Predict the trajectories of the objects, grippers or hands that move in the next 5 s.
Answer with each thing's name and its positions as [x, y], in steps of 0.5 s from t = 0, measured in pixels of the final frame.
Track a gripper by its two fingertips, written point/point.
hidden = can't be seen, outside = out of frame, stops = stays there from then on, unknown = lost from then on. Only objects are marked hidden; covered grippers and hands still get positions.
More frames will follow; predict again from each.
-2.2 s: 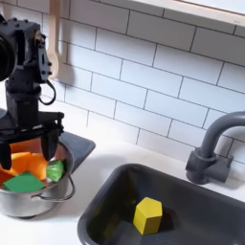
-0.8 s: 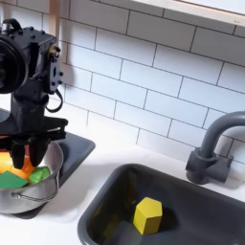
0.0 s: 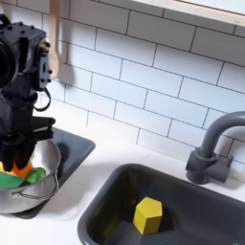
steel pot: [15, 172] [15, 172] [15, 172] [15, 172] [15, 173] [14, 173] [14, 172] [14, 169] [13, 165] [13, 163] [12, 163]
toy carrot: [15, 168] [17, 167] [17, 167] [17, 166] [16, 166] [15, 168] [15, 167] [15, 164] [15, 162] [14, 160] [13, 160]
green block: [4, 185] [5, 185] [5, 185] [5, 185] [4, 186] [4, 187] [3, 185] [2, 181] [1, 178] [0, 175] [0, 175]
gripper: [12, 166]/[21, 164] outside/[20, 157] outside/[20, 159] outside/[21, 158] [0, 174]/[30, 163] [3, 173]/[29, 164] [8, 167]/[33, 159] [12, 161]/[34, 156] [22, 145]/[27, 143] [23, 145]/[28, 144] [5, 158]/[34, 154]

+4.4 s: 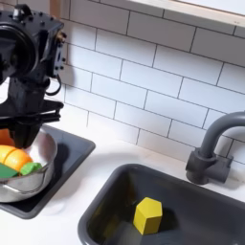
toy carrot: [15, 160] [13, 160] [12, 160] [11, 160] [11, 160] [11, 159] [10, 157] [10, 157] [10, 157] [11, 157] [16, 160]
gripper: [23, 143]/[26, 142] [10, 155]/[34, 151] outside/[32, 158] [3, 162]/[28, 159] [5, 161]/[29, 158] [13, 153]/[28, 152] [22, 146]/[23, 146] [37, 129]/[42, 128] [39, 136]/[69, 135] [47, 157]/[71, 158] [62, 169]/[64, 170]

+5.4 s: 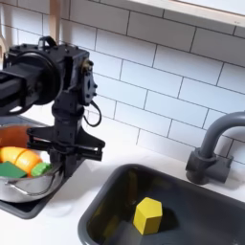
steel pot: [21, 163] [22, 162] [24, 160] [28, 160] [38, 157] [46, 157] [63, 161] [84, 159] [109, 167] [142, 193] [162, 213]
toy carrot: [24, 161] [26, 159] [28, 158] [33, 158] [43, 155] [52, 155] [69, 157] [90, 156] [115, 163] [148, 185] [168, 199]
green block: [8, 174] [11, 172] [13, 171] [16, 170] [23, 165] [29, 163] [46, 165] [66, 163] [89, 168] hidden hidden
gripper: [69, 171]/[69, 171] [70, 169]/[71, 170] [71, 166]/[75, 167] [74, 161]/[80, 162] [82, 162]/[83, 162] [86, 166]/[87, 167] [93, 170]/[94, 170] [116, 164]/[116, 165] [141, 174]/[141, 175] [183, 196]/[184, 197] [194, 202]/[194, 202]

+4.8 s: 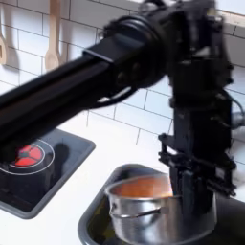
steel pot: [162, 209] [163, 216] [163, 213] [155, 215] [150, 212] [145, 209] [165, 219] [181, 231] [174, 232] stops
toy carrot: [168, 199] hidden hidden hidden hidden hidden [204, 238] [181, 241] [159, 243] stops
yellow pentagonal block: hidden hidden hidden hidden hidden hidden [146, 215] [140, 207] [136, 204] [135, 207] [135, 207]
gripper: [193, 205]/[194, 205] [195, 193]/[195, 193] [190, 183]/[191, 182] [179, 181]/[179, 180] [175, 178]/[175, 178] [169, 174]/[173, 170] [154, 174]/[174, 160] [145, 164]/[170, 157] [110, 142]/[136, 151] [68, 120]/[94, 134] [22, 104]/[49, 114]

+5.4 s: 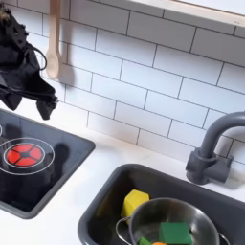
wooden spoon: [54, 34] [54, 34] [54, 34] [54, 34] [54, 34] [53, 33] [49, 29] [50, 30] [51, 31] [52, 32] [53, 32]
gripper: [21, 105]/[49, 112] [29, 75]/[57, 80] [30, 60]/[57, 64] [37, 51]/[63, 55] [42, 49]/[67, 52] [43, 48]/[59, 50] [46, 51]/[47, 51] [43, 48]/[47, 48] [37, 43]/[58, 46] [39, 38]/[63, 41] [42, 39]/[66, 43]

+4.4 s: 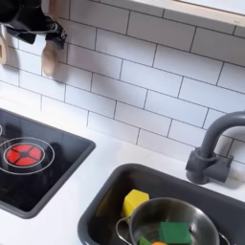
wooden spoon: [52, 32] [53, 32] [54, 33] [54, 33] [53, 31] [47, 27] [39, 31] [32, 44] [32, 66] [37, 99] [38, 129]
gripper: [38, 40]/[63, 44] [42, 40]/[66, 43] [44, 40]/[64, 43] [52, 46]/[58, 47] [53, 43]/[59, 44] [51, 38]/[57, 38] [38, 41]/[44, 42] [31, 56]/[37, 57] [29, 78]/[35, 80] [35, 115]/[41, 119] [33, 132]/[38, 137]

